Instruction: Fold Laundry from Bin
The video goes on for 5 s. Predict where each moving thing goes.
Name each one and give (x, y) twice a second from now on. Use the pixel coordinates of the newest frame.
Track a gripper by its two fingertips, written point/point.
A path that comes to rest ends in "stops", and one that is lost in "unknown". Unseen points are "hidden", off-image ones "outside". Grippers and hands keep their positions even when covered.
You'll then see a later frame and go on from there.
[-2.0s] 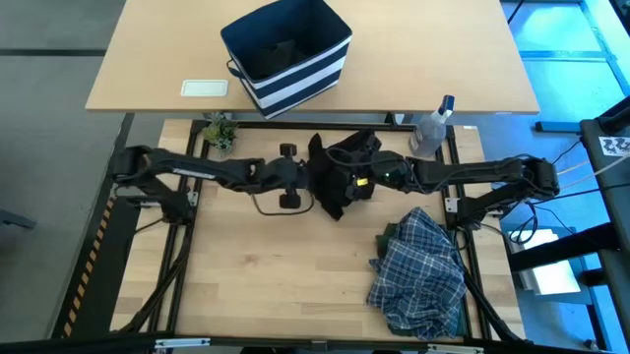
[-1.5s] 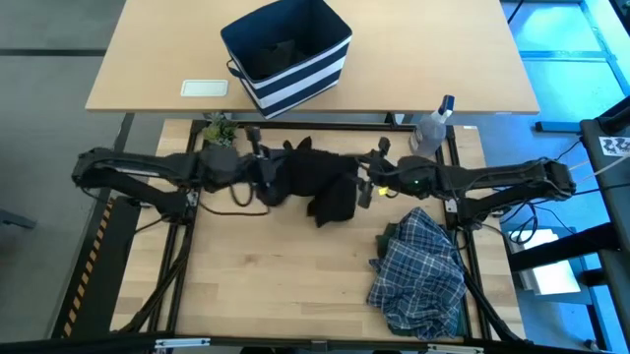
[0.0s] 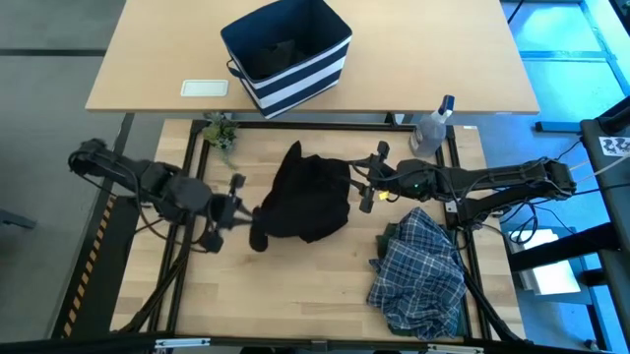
black t-shirt: (306, 198) (300, 209) (294, 219) (294, 219) (294, 219) (294, 219) (294, 219) (294, 219) (295, 217) (298, 213) (309, 211)
robot's left gripper: (260, 220)/(259, 223) (243, 219)/(242, 225) (262, 202)/(262, 207) (283, 197)/(283, 199) (290, 195)/(290, 195) (290, 195)/(290, 195) (290, 197)/(290, 197) (290, 200)/(290, 200) (290, 200)/(290, 200) (289, 200)/(289, 200) (294, 189)/(294, 189)
robot's right gripper: (341, 176)/(345, 162) (339, 178)/(344, 165) (332, 188)/(336, 175) (338, 170)/(344, 161) (335, 169)/(339, 161) (334, 163)/(335, 163) (328, 156)/(328, 155) (333, 176)/(335, 165) (335, 169)/(335, 169) (331, 151)/(331, 151) (347, 146)/(347, 146)

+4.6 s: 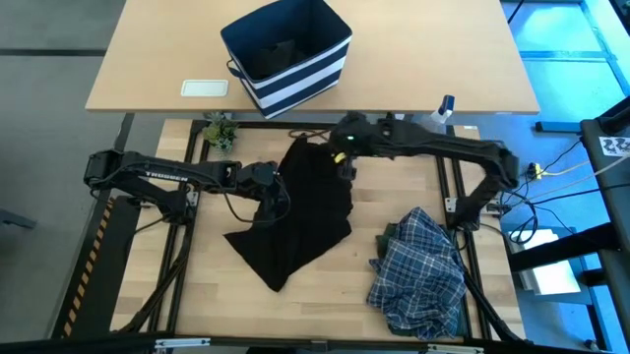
black t-shirt: (298, 212) (311, 211) (324, 198) (336, 178) (340, 177) (340, 177) (337, 173) (332, 174) (326, 178) (321, 182) (321, 184)
robot's left gripper: (289, 199)/(289, 199) (295, 185)/(295, 185) (284, 171)/(284, 171) (300, 205)/(299, 207) (323, 183)/(324, 198) (326, 186)/(327, 196) (324, 187)/(324, 187) (296, 167)/(296, 167) (291, 160)/(291, 160) stops
robot's right gripper: (334, 146)/(334, 145) (349, 149)/(349, 149) (354, 132)/(354, 132) (363, 111)/(363, 111) (355, 116)/(355, 116) (355, 115)/(355, 115) (362, 103)/(362, 103) (371, 108)/(372, 107) (346, 149)/(348, 135) (319, 187)/(322, 171) (324, 192)/(325, 184)

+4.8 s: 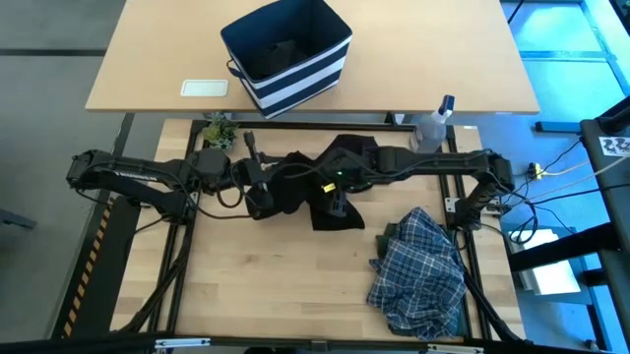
black t-shirt: (321, 182) (321, 188) (321, 195) (321, 195) (321, 195) (321, 195) (325, 191) (331, 169) (325, 127) (319, 101) (311, 90)
robot's left gripper: (292, 160)/(292, 160) (291, 165)/(291, 166) (277, 192)/(278, 202) (266, 211)/(267, 220) (268, 206)/(269, 213) (267, 212)/(268, 219) (278, 202)/(278, 202) (274, 143)/(274, 143) (247, 79)/(247, 79) (232, 44)/(232, 44) (203, 6)/(203, 6)
robot's right gripper: (319, 194)/(321, 180) (335, 189)/(335, 188) (366, 191)/(366, 190) (366, 193)/(366, 193) (366, 193)/(366, 193) (366, 193)/(366, 193) (367, 183)/(367, 183) (374, 142)/(374, 142) (387, 95)/(387, 95) (407, 52)/(407, 52) (429, 25)/(429, 25)

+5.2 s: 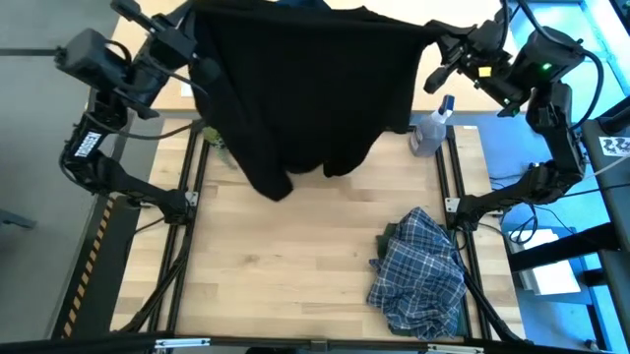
black t-shirt: (307, 87) (305, 87) (306, 84) (313, 69) (319, 85) (322, 90) (330, 77) (334, 86) (337, 115) (340, 144) (324, 188)
robot's left gripper: outside outside outside outside outside outside outside outside (218, 0)/(218, 0) (262, 108)/(262, 108) (254, 198)/(254, 198)
robot's right gripper: (432, 20)/(432, 20) (438, 5)/(438, 5) (435, 8)/(435, 8) outside outside outside outside outside (475, 3)/(475, 3) (433, 88)/(433, 88) (377, 178)/(377, 178)

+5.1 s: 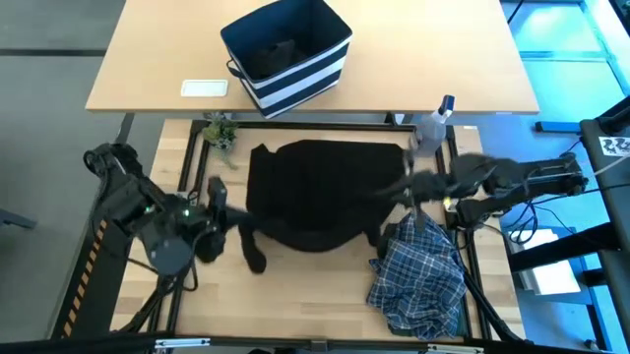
black t-shirt: (321, 197) (317, 213) (315, 221) (312, 235) (311, 240) (311, 240) (311, 240) (314, 232) (316, 222) (318, 215) (318, 215)
robot's left gripper: (251, 215)/(251, 215) (237, 264)/(237, 264) (244, 301)/(242, 304) (245, 299)/(241, 305) (253, 267)/(251, 273) (259, 235)/(258, 241) (259, 221)/(259, 226) (257, 206)/(258, 211) (247, 181)/(249, 185) (251, 186)/(253, 191) (247, 227)/(247, 228)
robot's right gripper: (373, 195)/(373, 195) (350, 275)/(350, 275) (350, 298)/(347, 294) (354, 303)/(346, 291) (360, 299)/(354, 288) (339, 237)/(339, 228) (338, 219)/(338, 217) (340, 207)/(340, 207) (346, 181)/(346, 180) (346, 175)/(347, 174) (339, 184)/(339, 184)

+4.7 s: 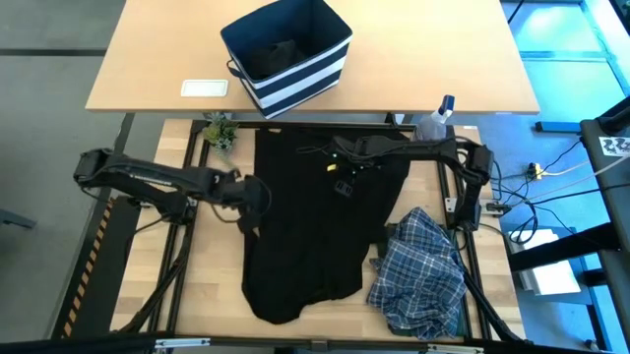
robot's left gripper: (256, 200)/(257, 205) (243, 236)/(244, 236) (238, 234)/(244, 241) (241, 235)/(249, 241) (250, 236)/(252, 239) (240, 213)/(240, 213) (238, 197)/(238, 197) (261, 199)/(261, 199) (270, 232)/(270, 232) (273, 268)/(273, 268) (296, 283)/(296, 283)
robot's right gripper: (342, 176)/(343, 176) (334, 189)/(334, 188) (326, 188)/(326, 187) (326, 188)/(326, 187) (323, 187)/(323, 187) (322, 187)/(323, 187) (318, 200)/(318, 199) (311, 206)/(311, 205) (295, 220)/(295, 219) (294, 224)/(294, 223) (300, 204)/(300, 203)

